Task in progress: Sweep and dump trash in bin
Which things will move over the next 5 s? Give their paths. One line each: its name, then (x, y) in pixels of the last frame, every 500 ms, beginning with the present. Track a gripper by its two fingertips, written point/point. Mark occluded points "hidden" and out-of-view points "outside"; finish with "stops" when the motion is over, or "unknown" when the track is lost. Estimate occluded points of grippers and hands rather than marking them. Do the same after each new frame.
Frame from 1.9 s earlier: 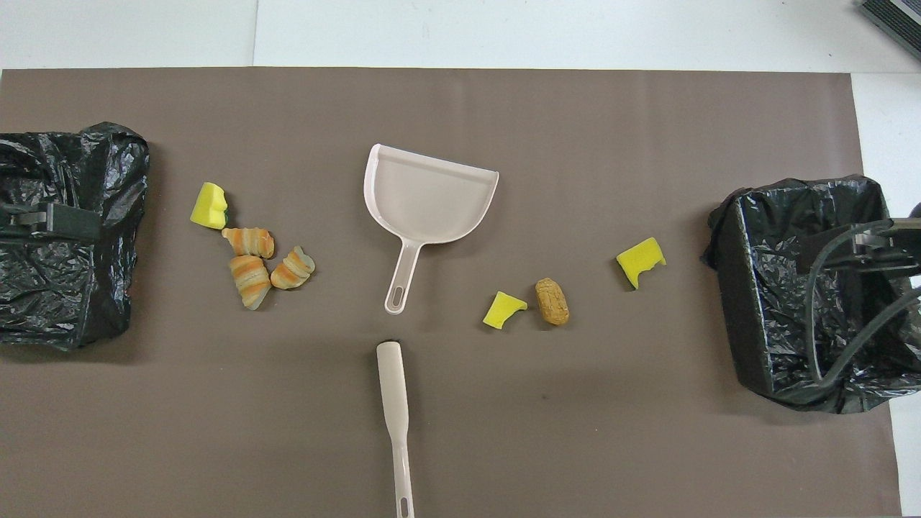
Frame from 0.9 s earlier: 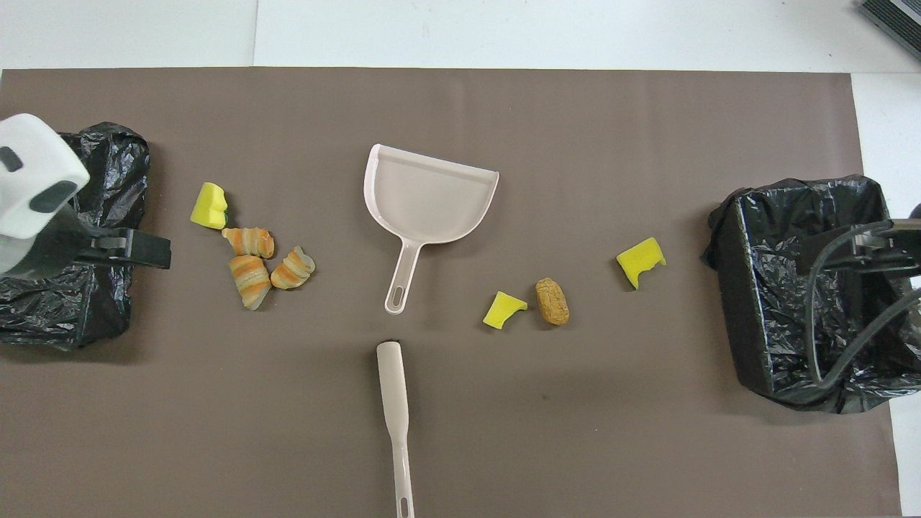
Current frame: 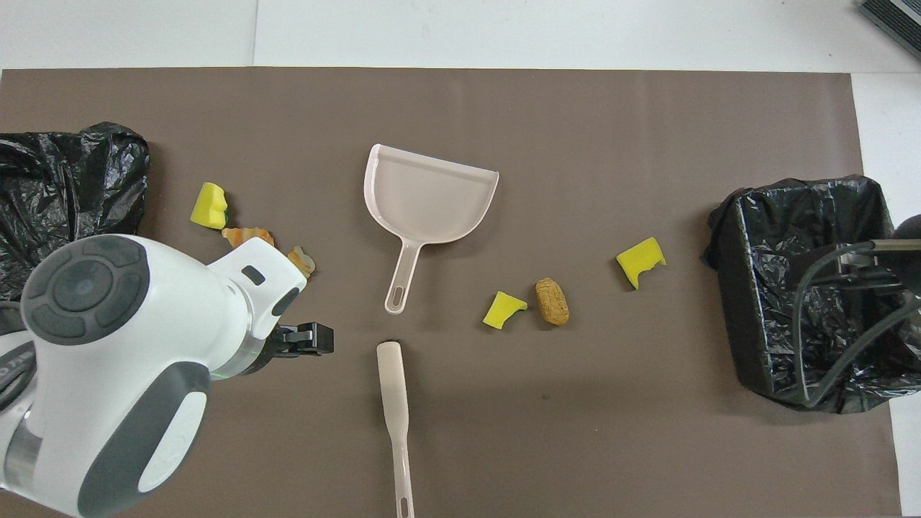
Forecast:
beige hand brush: (396, 424) (396, 424) (396, 424) (396, 424) (396, 423) (368, 406) (274, 354) (187, 276) (131, 198) (163, 227) (187, 262)
yellow sponge chunk: (210, 206) (210, 206) (210, 206) (210, 206) (210, 206) (210, 206) (210, 206) (210, 206) (210, 206) (215, 213) (230, 239)
robot's left gripper: (314, 345)/(244, 351) (400, 406)/(339, 412) (427, 449)/(370, 456) (426, 459)/(377, 466) (417, 467)/(386, 471) (380, 457)/(364, 455) (276, 395)/(259, 392) (139, 307)/(122, 302) (119, 239)/(102, 233) (153, 266)/(138, 260) (176, 316)/(161, 311)
robot's right gripper: (876, 283)/(792, 279) (810, 265)/(735, 266) (702, 247)/(636, 251) (684, 248)/(620, 251) (684, 248)/(620, 251) (683, 249)/(620, 251) (634, 245)/(572, 242) (514, 263)/(458, 247) (440, 295)/(390, 274) (435, 288)/(394, 274) (428, 284)/(402, 276)

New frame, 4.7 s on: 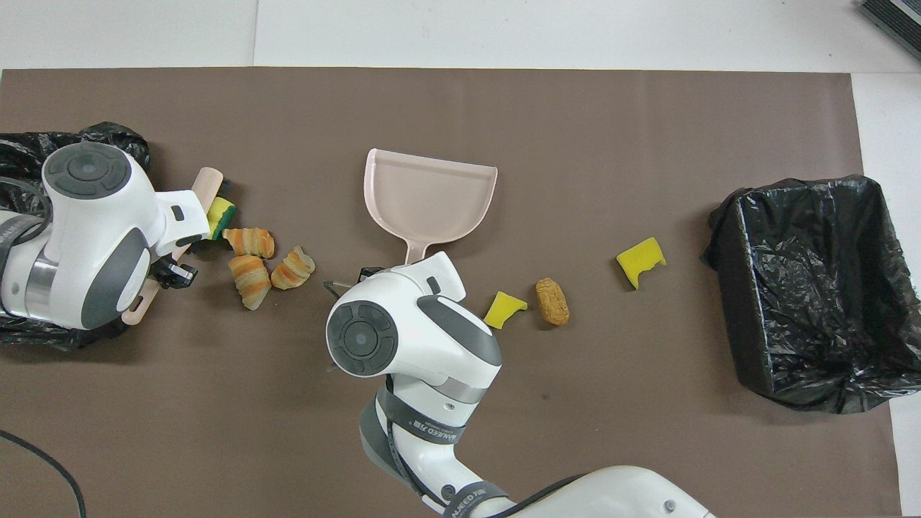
beige dustpan: (427, 211) (431, 210) (422, 190) (413, 212) (416, 242) (420, 279) (411, 290) (397, 296) stops
beige hand brush: (176, 243) (194, 274) (165, 259) (171, 267) (176, 267) (185, 270) (234, 279) (297, 295) (323, 316) (247, 284) (276, 333)
yellow sponge chunk: (219, 217) (237, 253) (228, 249) (226, 248) (226, 248) (226, 248) (270, 254) (326, 268) (365, 291) stops
striped croissant: (249, 240) (269, 247) (270, 248) (269, 248) (269, 248) (269, 248) (304, 252) (353, 259) (380, 259) stops
striped croissant: (250, 281) (263, 291) (265, 292) (265, 292) (265, 292) (265, 292) (284, 299) (312, 309) hidden (308, 318) (316, 318)
striped croissant: (292, 269) (300, 273) (301, 273) (301, 273) (301, 273) (301, 273) (321, 286) (352, 305) (367, 325) stops
robot's left gripper: (164, 283)/(149, 277) (187, 321)/(171, 317) (158, 296)/(141, 297) (183, 309)/(167, 311) (183, 306)/(167, 307) (189, 310)/(173, 312) (225, 312)/(210, 313) (303, 334)/(288, 334) (328, 358)/(313, 357) (250, 327)/(234, 329) (266, 387)/(251, 390)
robot's right gripper: (429, 285)/(401, 276) (425, 280)/(407, 276) (442, 252)/(422, 254) (456, 265)/(441, 277) (495, 251)/(488, 268) (491, 265)/(491, 284) (485, 273)/(487, 292) (471, 278)/(472, 297) stops

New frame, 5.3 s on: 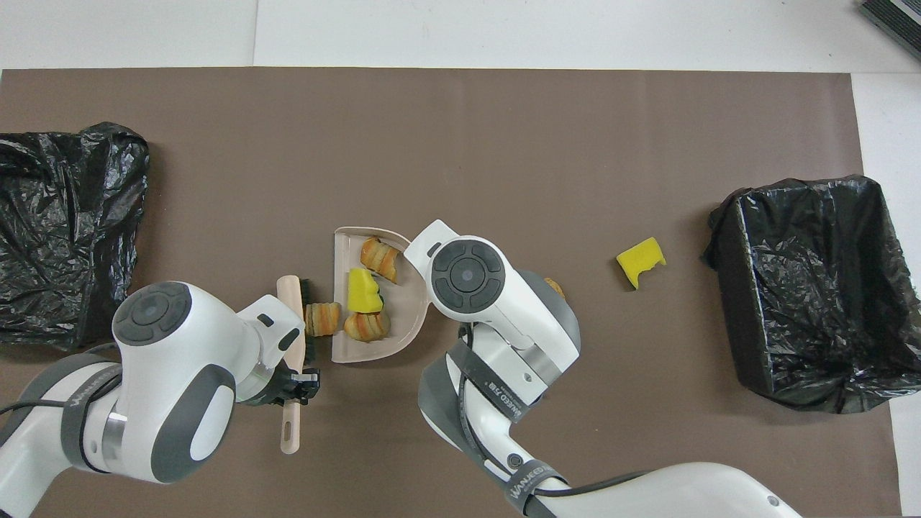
beige dustpan: (394, 295) (394, 295) (395, 294) (414, 283) (486, 257) (610, 233) (741, 245) (860, 269) (908, 283) (920, 294) (896, 278)
beige hand brush: (292, 360) (311, 342) (292, 313) (236, 287) (238, 297) (327, 337) (391, 368) (416, 384) stops
yellow sponge chunk: (364, 291) (367, 286) (370, 283) (389, 273) (458, 247) (576, 223) (703, 235) (818, 259) (818, 270) (770, 279) (767, 279)
striped croissant: (380, 259) (380, 258) (381, 256) (401, 245) (469, 218) (586, 191) (709, 201) (819, 224) (817, 234) (768, 243) (761, 245)
striped croissant: (319, 318) (349, 321) (367, 322) (387, 313) (456, 292) (576, 272) (705, 284) (822, 306) (821, 315) (776, 322) (776, 322)
striped croissant: (367, 325) (387, 318) (403, 313) (424, 305) (498, 283) (619, 262) (749, 273) (868, 292) (866, 316) (818, 343) (816, 341)
robot's left gripper: (302, 396)/(287, 398) (343, 389)/(328, 392) (313, 349)/(297, 352) (232, 325)/(215, 326) (234, 339)/(217, 340) (338, 378)/(322, 379) (417, 412)/(401, 413) (426, 424)/(412, 425) (429, 420)/(414, 421) (434, 394)/(382, 403) (351, 320)/(294, 333)
robot's right gripper: (471, 280)/(471, 298) (470, 281)/(470, 299) (470, 281)/(470, 300) (489, 270)/(488, 289) (571, 238)/(572, 259) (713, 210)/(716, 233) (852, 208)/(856, 232) outside outside outside outside

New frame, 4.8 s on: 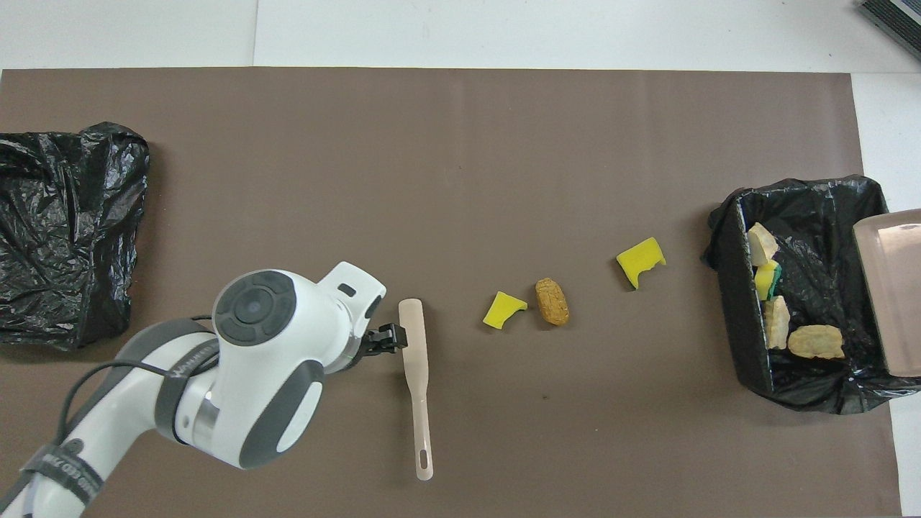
beige dustpan: (920, 289) (843, 254) (703, 217) (626, 164) (532, 164) (463, 180) (446, 177) stops
robot's left gripper: (390, 344)/(334, 356) (253, 304)/(191, 312) (166, 288)/(94, 289) (122, 302)/(40, 303) (102, 305)/(18, 309) (102, 303)/(18, 307) (103, 299)/(19, 302) (105, 299)/(20, 301) (101, 298)/(17, 302) (107, 298)/(22, 301) (109, 285)/(25, 287)
robot's right gripper: outside outside (811, 253)/(798, 272) (685, 220)/(666, 230) (567, 228)/(547, 232) (471, 249)/(453, 249) (460, 236)/(417, 236) (449, 298)/(391, 297) (448, 384)/(391, 388) (454, 424)/(407, 428) (439, 425)/(424, 426)

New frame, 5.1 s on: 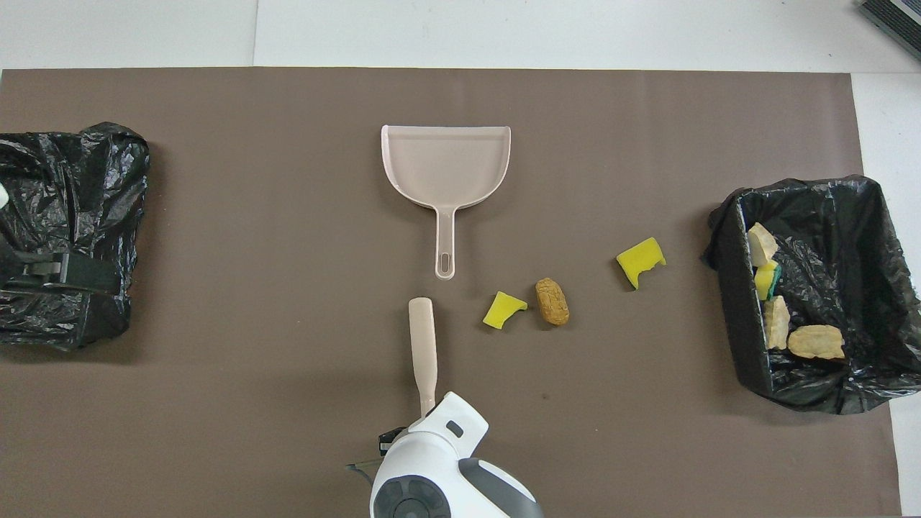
beige hand brush: (426, 384) (452, 386) (553, 329) (657, 281) (697, 281) (666, 302) (610, 321) (592, 323) (593, 317) (600, 312) (609, 307)
small yellow-green sponge piece: (504, 309) (504, 309) (504, 309) (504, 309) (504, 309) (504, 309) (495, 312) (478, 318) stops
brown nugget: (551, 301) (551, 301) hidden (551, 301) (551, 301) (550, 301) (538, 309) (520, 322) stops
notched yellow sponge piece: (640, 260) (640, 260) (640, 260) (640, 260) (638, 261) (617, 268) (560, 285) (538, 296) (540, 294) stops
robot's left gripper: (110, 283)/(26, 286) (186, 240)/(109, 236) (310, 204)/(244, 203) (431, 202)/(373, 197) (468, 223)/(415, 217) (475, 245)/(425, 239) (438, 265)/(422, 263) (419, 265)/(414, 265) (432, 267)/(387, 260) (429, 254)/(379, 243) (413, 254)/(396, 248)
robot's right gripper: (439, 425)/(424, 426) (461, 435)/(444, 435) (571, 381)/(553, 381) (678, 324)/(661, 327) (721, 323)/(706, 327) (686, 342)/(671, 346) (630, 361)/(617, 366) (613, 367)/(599, 373) (622, 358)/(607, 363) (631, 352)/(617, 356) (633, 351)/(619, 355)

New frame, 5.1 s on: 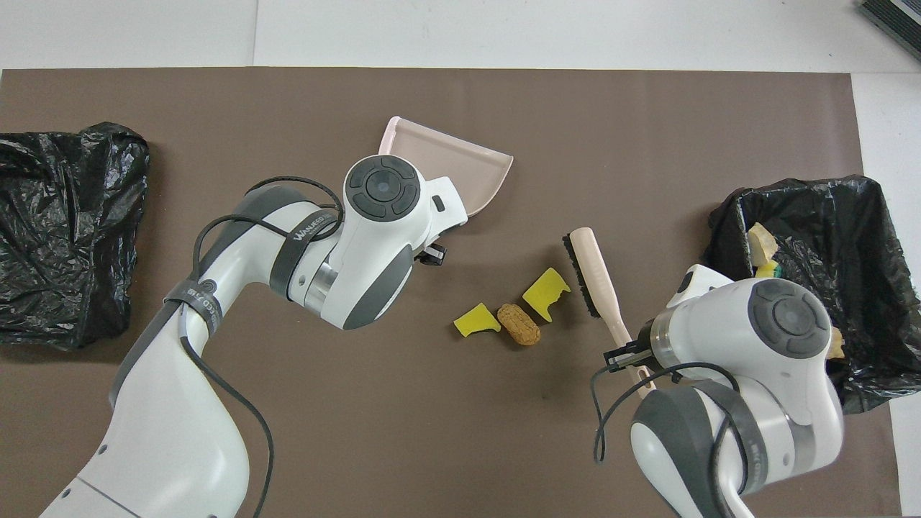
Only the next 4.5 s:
beige dustpan: (437, 187) (391, 181) (327, 228) (326, 277) (338, 309) (345, 327) stops
beige hand brush: (610, 307) (610, 304) (620, 329) (613, 356) (580, 370) (535, 380) (468, 376) (428, 368) (475, 341) (476, 329)
small yellow-green sponge piece: (476, 319) (476, 319) (476, 319) (476, 319) (476, 319) (461, 322) (407, 334) (354, 348) stops
brown nugget: (518, 324) (518, 324) (518, 324) (518, 324) (517, 324) (497, 323) (434, 316) (371, 297) (364, 291) (359, 294)
notched yellow sponge piece: (545, 292) (545, 292) (545, 292) (545, 292) (536, 291) (511, 290) (458, 283) (417, 275) (421, 281) (409, 290)
robot's left gripper: (412, 253)/(395, 247) (339, 243)/(324, 233) (244, 271)/(233, 256) (242, 322)/(234, 306) (258, 362)/(252, 345) (264, 366)/(259, 348) stops
robot's right gripper: (633, 351)/(619, 355) (633, 348)/(618, 353) (642, 371)/(627, 375) (634, 397)/(619, 400) (604, 412)/(589, 415) (550, 420)/(535, 421) (472, 429)/(457, 429) (428, 413)/(412, 414) (503, 388)/(487, 391) (507, 355)/(493, 362)

